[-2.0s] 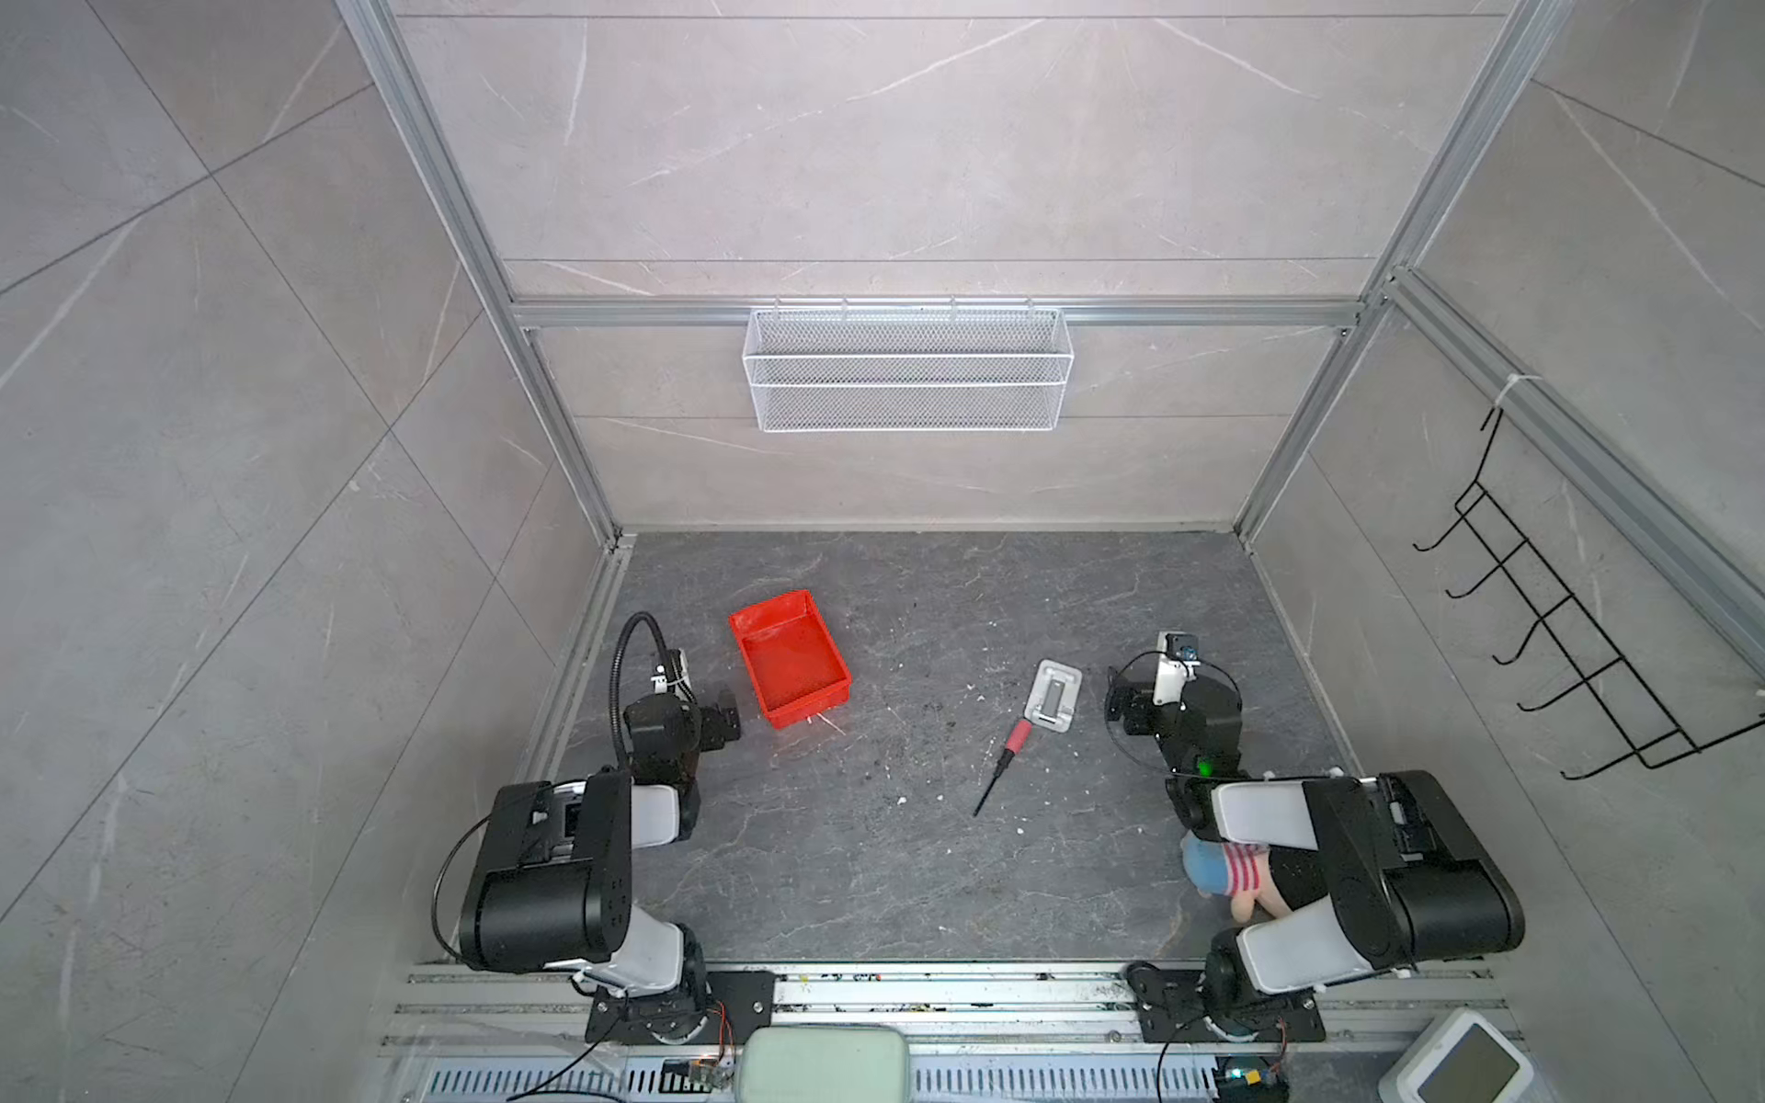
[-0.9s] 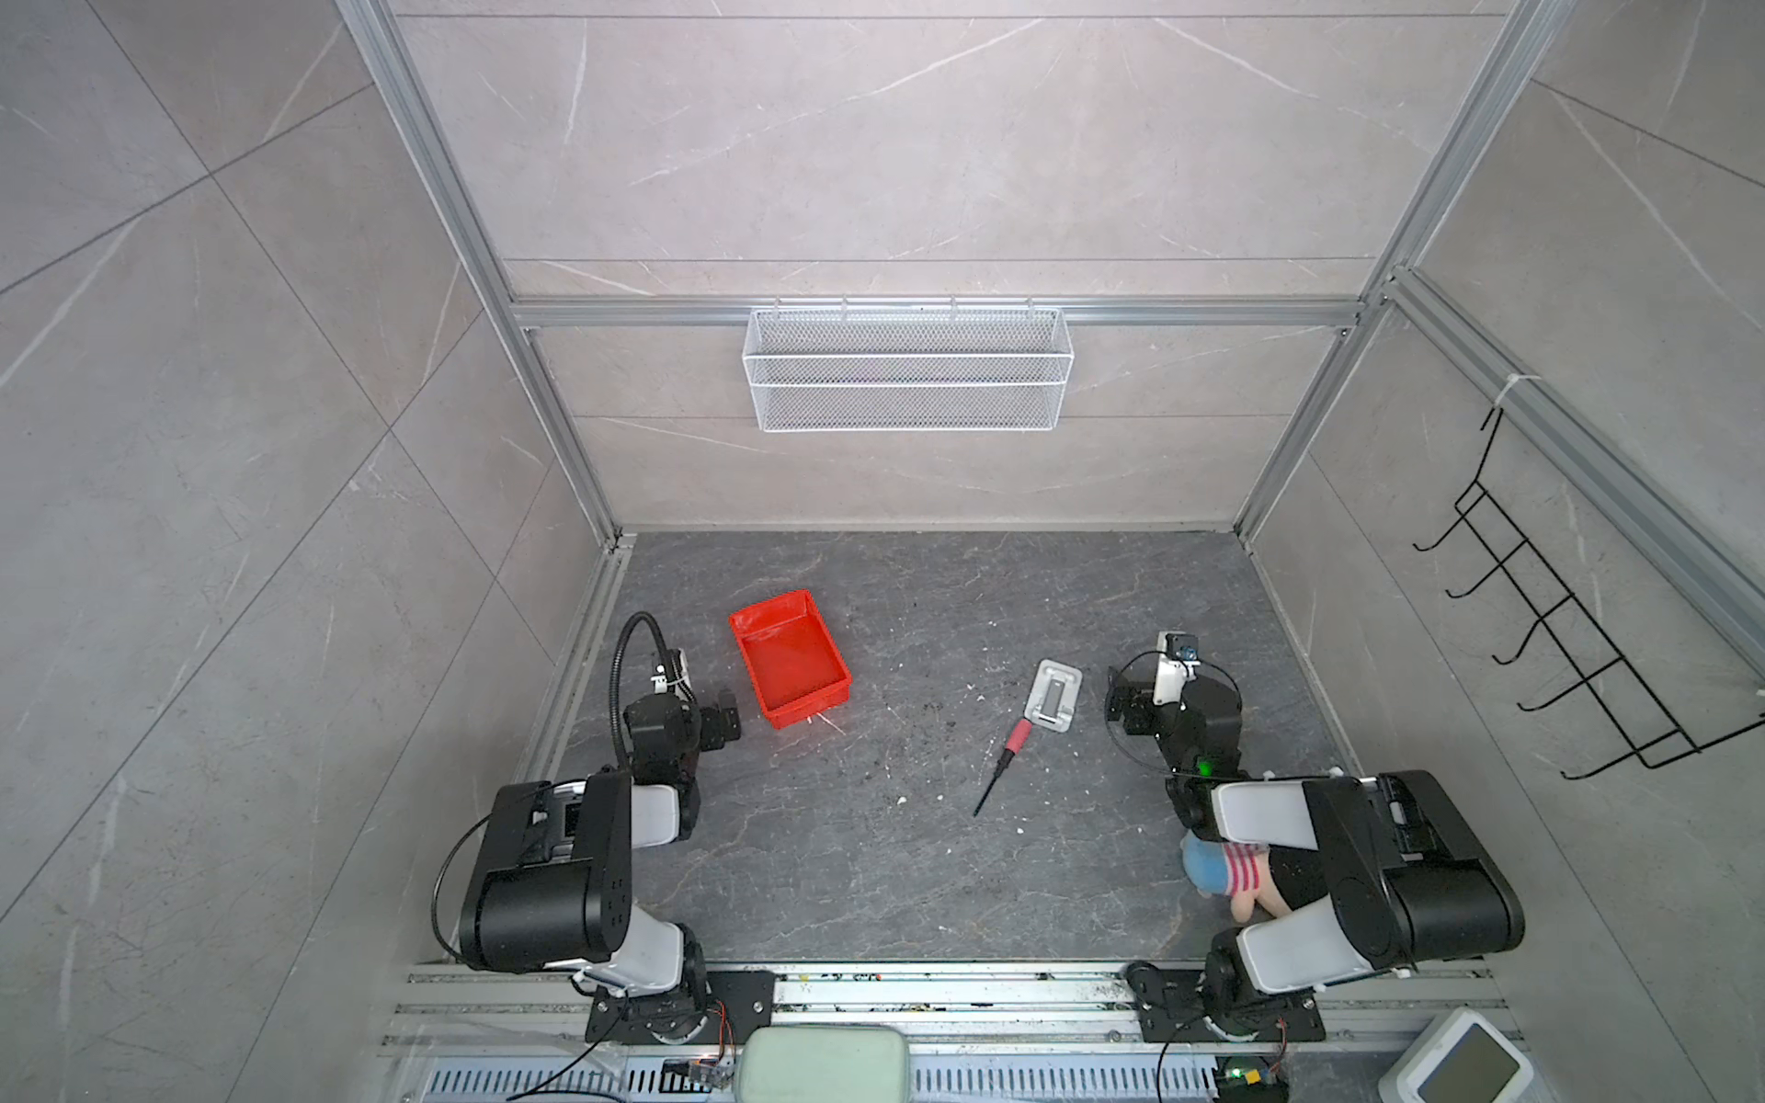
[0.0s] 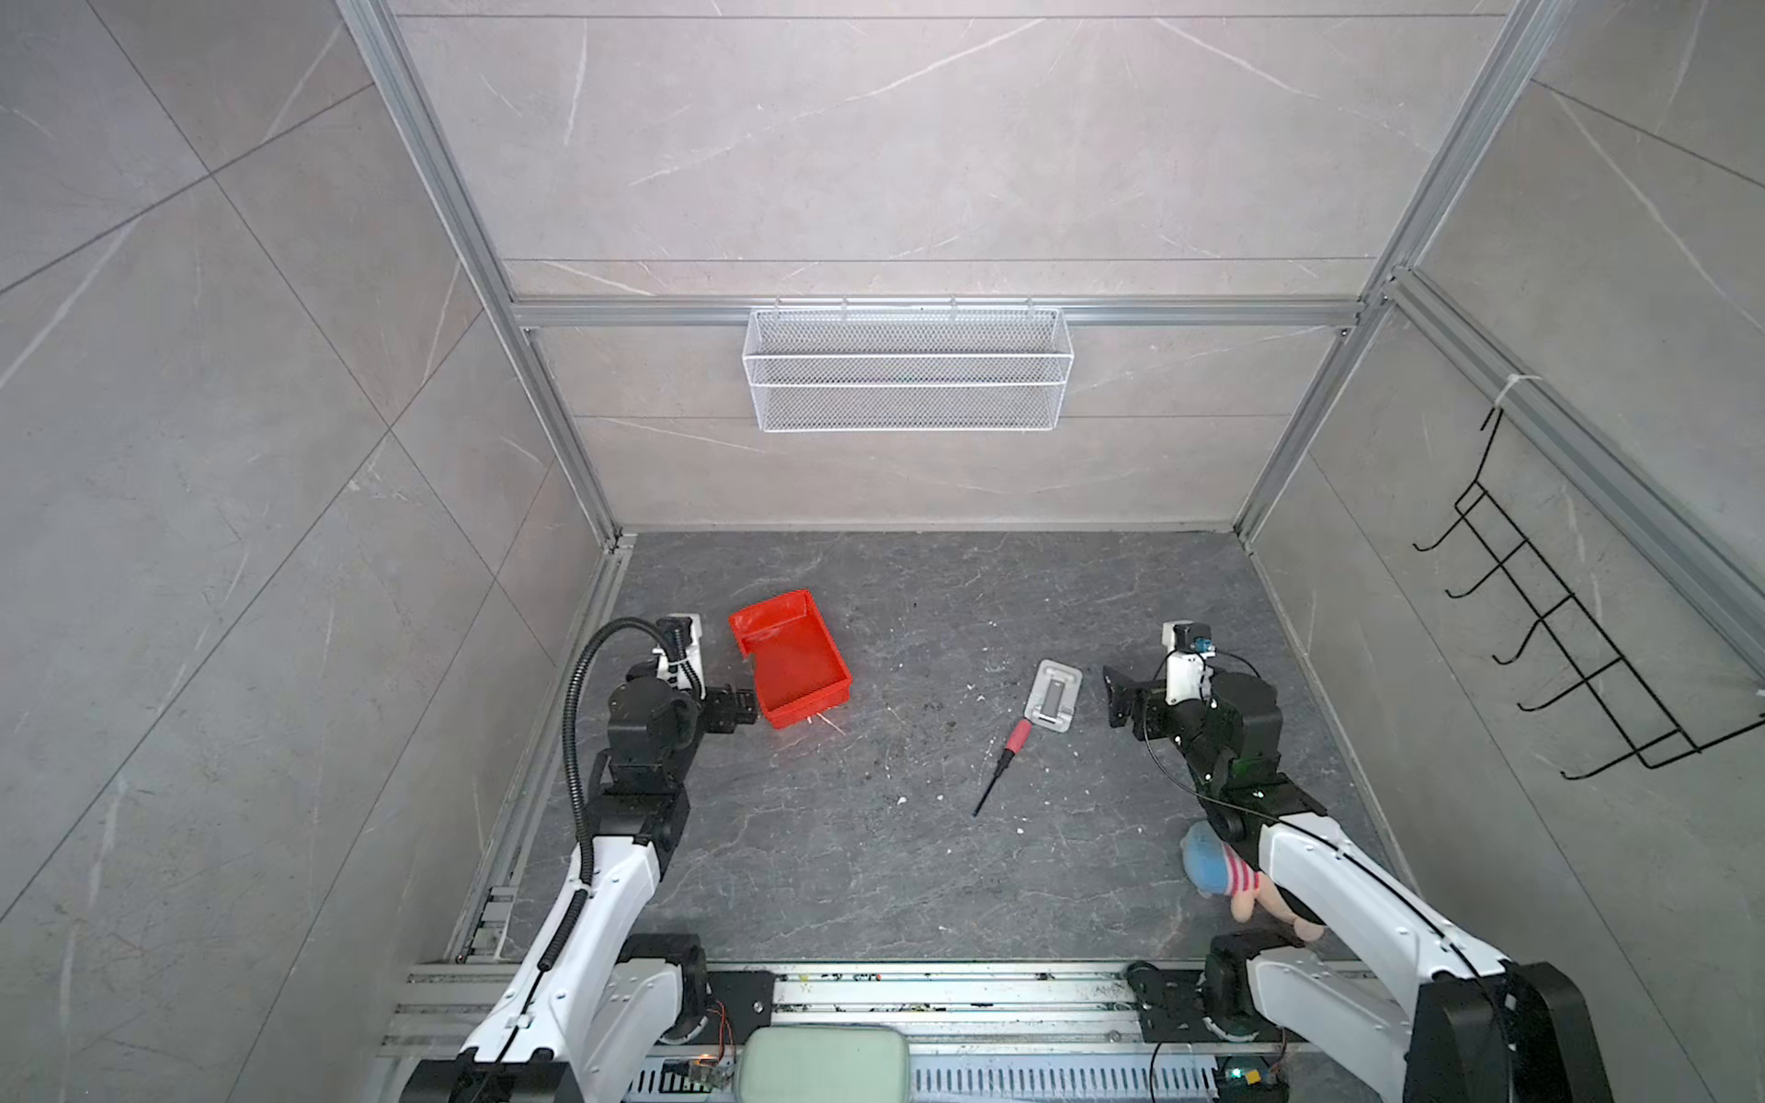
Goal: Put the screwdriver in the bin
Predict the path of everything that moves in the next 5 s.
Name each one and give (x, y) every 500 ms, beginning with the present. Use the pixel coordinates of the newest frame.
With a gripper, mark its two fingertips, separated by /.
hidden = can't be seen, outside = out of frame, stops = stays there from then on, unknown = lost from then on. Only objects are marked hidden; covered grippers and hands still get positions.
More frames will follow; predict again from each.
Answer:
red-handled screwdriver: (1007, 761) (1007, 761) (1007, 761) (1007, 762) (1009, 764) (1002, 764) (1001, 757) (995, 695) (971, 657) (936, 644) (932, 641)
left gripper: (756, 711)/(750, 687) (882, 756)/(896, 720) (924, 799)/(956, 764) (923, 809)/(962, 776) (921, 813)/(960, 780) (921, 816)/(960, 785) (923, 797)/(955, 762) (923, 739)/(943, 698) (903, 683)/(927, 645) (914, 677)/(934, 638) (923, 664)/(935, 639)
right gripper: (1111, 700)/(1106, 667) (1059, 706)/(1054, 670) (1023, 711)/(1014, 682) (1030, 741)/(999, 720) (1024, 739)/(1003, 733) (1016, 741)/(999, 736) (1015, 732)/(996, 727) (1003, 671)/(992, 660) (976, 624)/(966, 607) (939, 608)/(929, 590) (936, 608)/(923, 589)

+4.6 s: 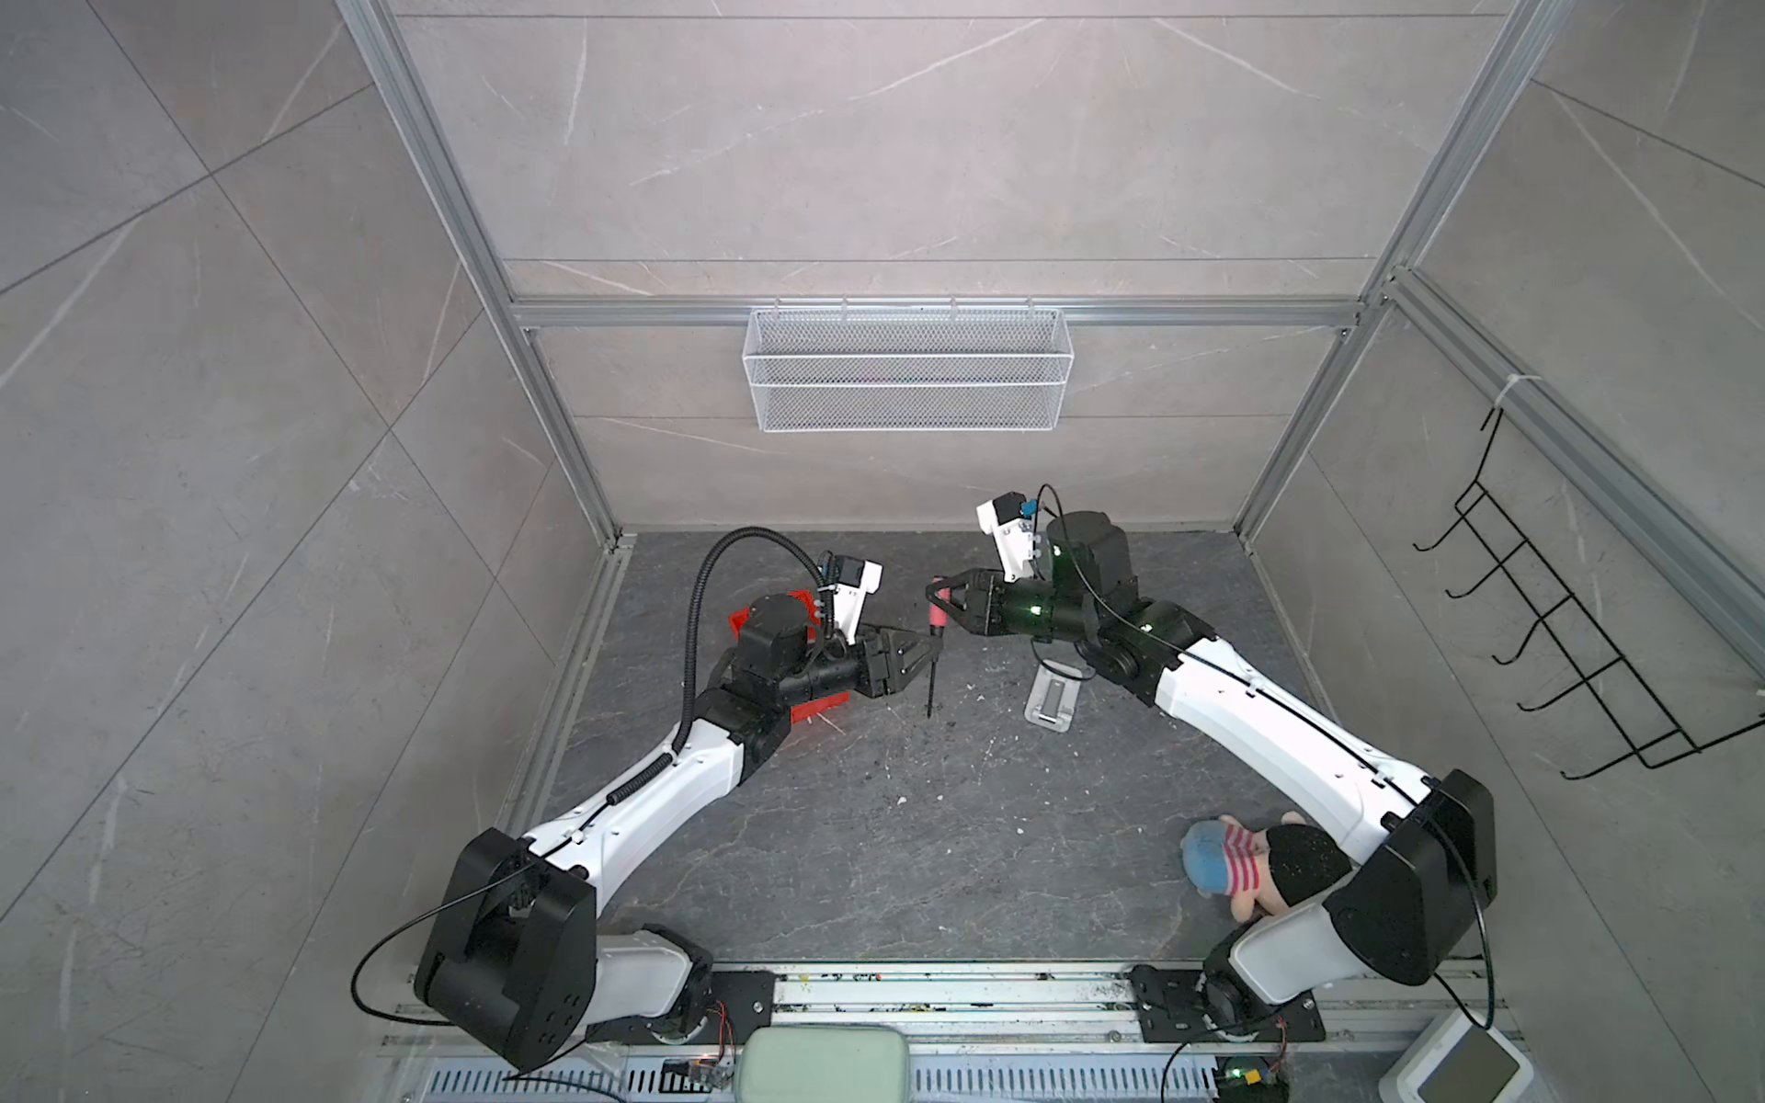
red-handled screwdriver: (935, 642) (932, 641) (928, 639) (889, 635) (810, 654) (786, 656) stops
left gripper: (916, 676)/(935, 637) (924, 663)/(935, 640) (930, 650)/(933, 642) (891, 646)/(894, 638) (808, 665)/(816, 659) (783, 664)/(794, 661) (780, 657)/(791, 654) (780, 664)/(793, 661) (770, 660)/(810, 649) (782, 642)/(835, 627) (806, 673)/(823, 643)
right gripper: (938, 607)/(927, 590) (936, 608)/(922, 589) (936, 610)/(919, 587) (939, 627)/(918, 599) (918, 702)/(887, 674) (883, 739)/(852, 717) (886, 733)/(855, 711) (889, 733)/(858, 711) (897, 733)/(867, 710) (915, 717)/(888, 688) (993, 671)/(973, 636)

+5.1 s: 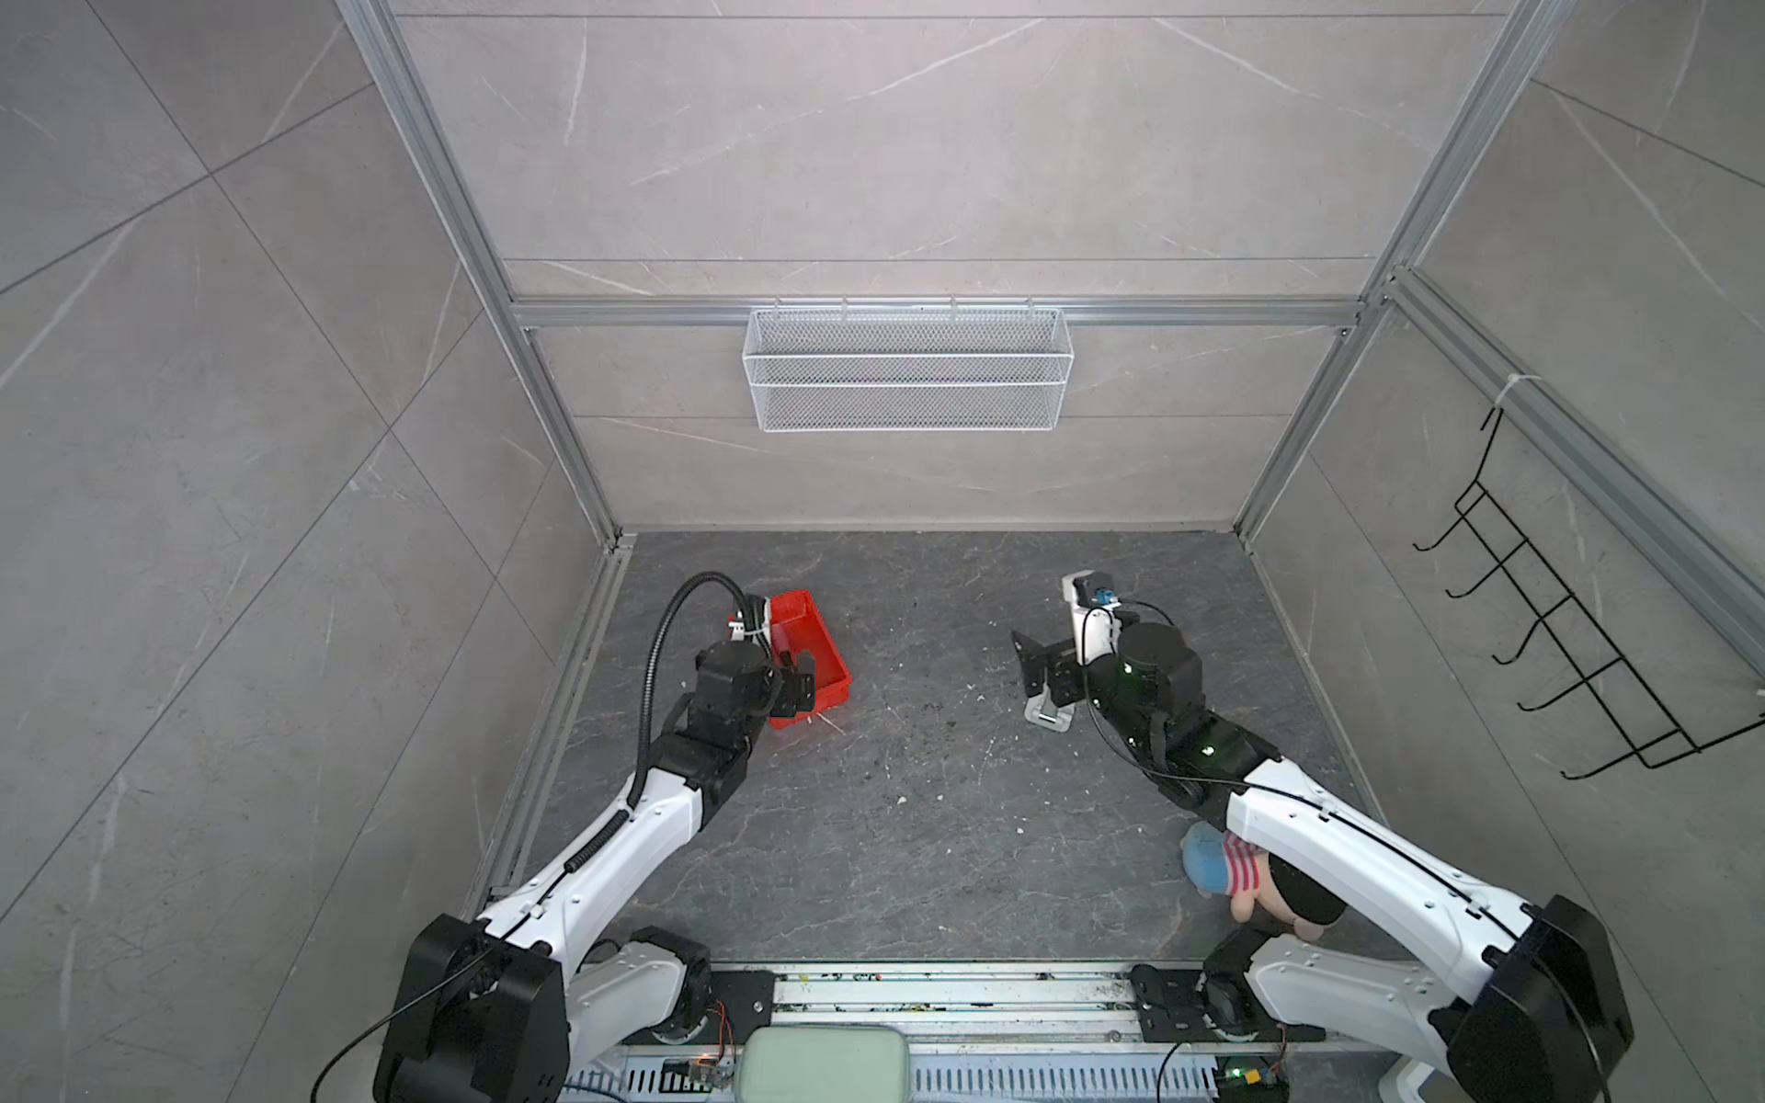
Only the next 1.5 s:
left gripper: (800, 681)/(811, 651) (775, 697)/(780, 668) (751, 713)/(749, 685) (731, 717)/(725, 687)
right gripper: (1026, 667)/(1012, 631) (1056, 684)/(1045, 650) (1085, 701)/(1078, 668) (1103, 711)/(1098, 678)

